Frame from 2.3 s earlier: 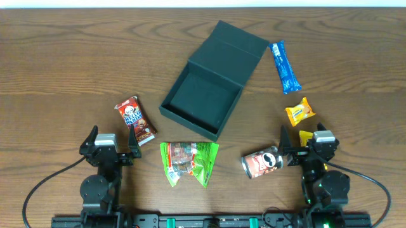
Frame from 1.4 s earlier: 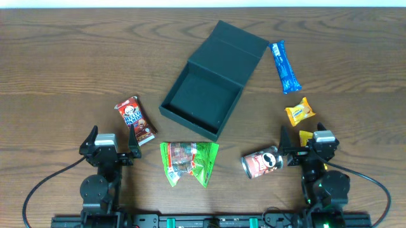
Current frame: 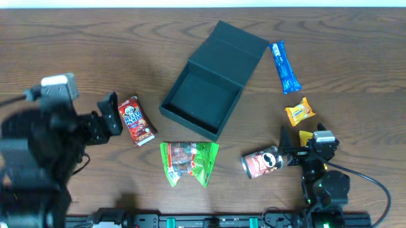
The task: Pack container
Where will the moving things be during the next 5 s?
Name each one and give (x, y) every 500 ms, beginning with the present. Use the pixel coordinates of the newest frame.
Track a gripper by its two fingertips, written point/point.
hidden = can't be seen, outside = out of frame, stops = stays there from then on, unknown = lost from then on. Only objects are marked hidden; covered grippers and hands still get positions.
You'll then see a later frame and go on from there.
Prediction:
red Hello Panda snack pack: (136, 121) (136, 121) (136, 121) (136, 121) (136, 121) (136, 121) (136, 121) (136, 121) (136, 121) (135, 122) (154, 103)
robot's left gripper: (71, 100)/(114, 95) (93, 101)/(130, 93) (101, 129)/(131, 112) (109, 145)/(134, 127) (111, 135)/(135, 115) (121, 133)/(144, 115) (122, 127)/(146, 112) (124, 128)/(145, 116) (128, 126)/(141, 119) (129, 127)/(138, 123) (127, 109)/(137, 107)

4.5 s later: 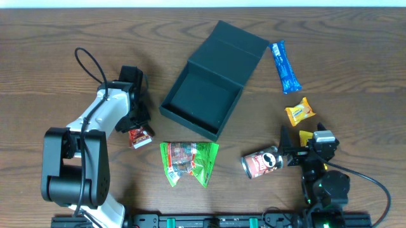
red Hello Panda snack pack: (135, 122) (154, 103) (175, 90) (202, 99) (202, 101) (201, 101) (198, 99) (195, 96) hidden hidden hidden
robot's left gripper: (129, 127)/(138, 123) (127, 109)/(137, 107) (177, 79)/(190, 85) (174, 66)/(189, 75) (207, 95)/(207, 95) (216, 110)/(217, 111) (202, 101)/(203, 102) (196, 94)/(196, 94) (189, 99)/(190, 99) (199, 100)/(200, 101) (204, 103)/(218, 116)

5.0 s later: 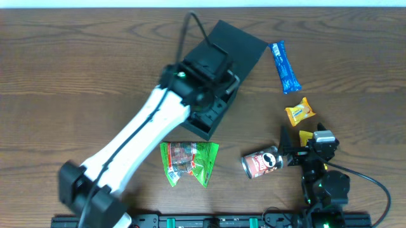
red Hello Panda snack pack: hidden (181, 87) (190, 82) (190, 82) (185, 92) (183, 97) (183, 100) stops
dark green box with hinged lid: (211, 80) (211, 80) (219, 75) (214, 69) (203, 70) (200, 72) (199, 75) stops
robot's left gripper: (204, 103)/(218, 116) (214, 108)/(227, 124) (226, 111)/(227, 112) (233, 94)/(233, 94) (230, 90)/(231, 90) (226, 95)/(227, 95) (227, 96)/(228, 96) (227, 96)/(238, 96) (211, 83)/(235, 89) (114, 84)/(153, 87) (65, 112)/(105, 101)
robot's right gripper: (284, 126)/(318, 124) (284, 126)/(318, 124) (284, 126)/(318, 124) (284, 126)/(318, 124) (284, 126)/(318, 124) (284, 126)/(318, 124) (284, 126)/(318, 124) (284, 126)/(318, 124) (284, 126)/(318, 124) (291, 124)/(325, 126) (308, 133)/(344, 139)

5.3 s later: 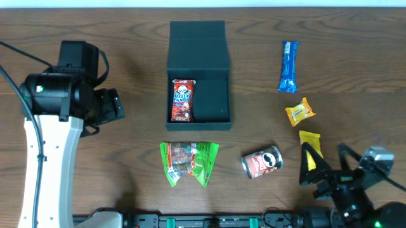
small Pringles can: (262, 162) (262, 162) (262, 162) (262, 162) (262, 162) (262, 162) (261, 160) (258, 155) (256, 150) (247, 128) (234, 107)
robot's right gripper: (305, 142)/(339, 144) (290, 132)/(303, 159) (248, 140)/(264, 170) (265, 154)/(280, 187) (263, 155)/(276, 185) (257, 151)/(271, 179) (257, 155)/(270, 177) (254, 153)/(267, 167) (249, 148)/(265, 157) (238, 122)/(256, 127) (224, 102)/(242, 104)

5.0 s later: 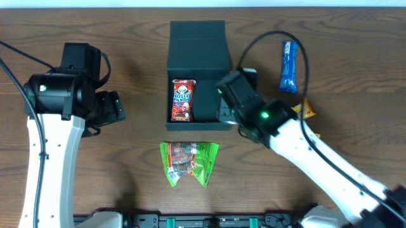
small Pringles can: (233, 106) (212, 97) (202, 103) (196, 105) stops
robot's right gripper: (222, 101)/(241, 102) (204, 96)/(221, 96) (191, 106)/(208, 104) (185, 103)/(206, 101) (210, 95)/(227, 94) (269, 70)/(289, 73) (290, 52)/(310, 56) (285, 62)/(305, 67) (285, 64)/(299, 68) (287, 65)/(294, 67) (287, 66)/(292, 67)

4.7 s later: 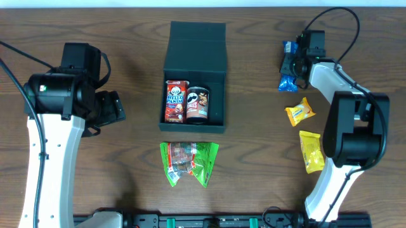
blue wrapped snack bar: (289, 67) (290, 69) (267, 73) (242, 80) (214, 99) (215, 105) (218, 108) stops
robot's right gripper: (288, 65)/(293, 67) (288, 68)/(293, 69) (279, 58)/(284, 58) (233, 76)/(238, 76) (212, 92)/(216, 93) (215, 102)/(219, 103) (216, 106)/(224, 108) (218, 90)/(220, 91) (210, 82)/(210, 82) (207, 92)/(207, 92) (205, 88)/(205, 88)

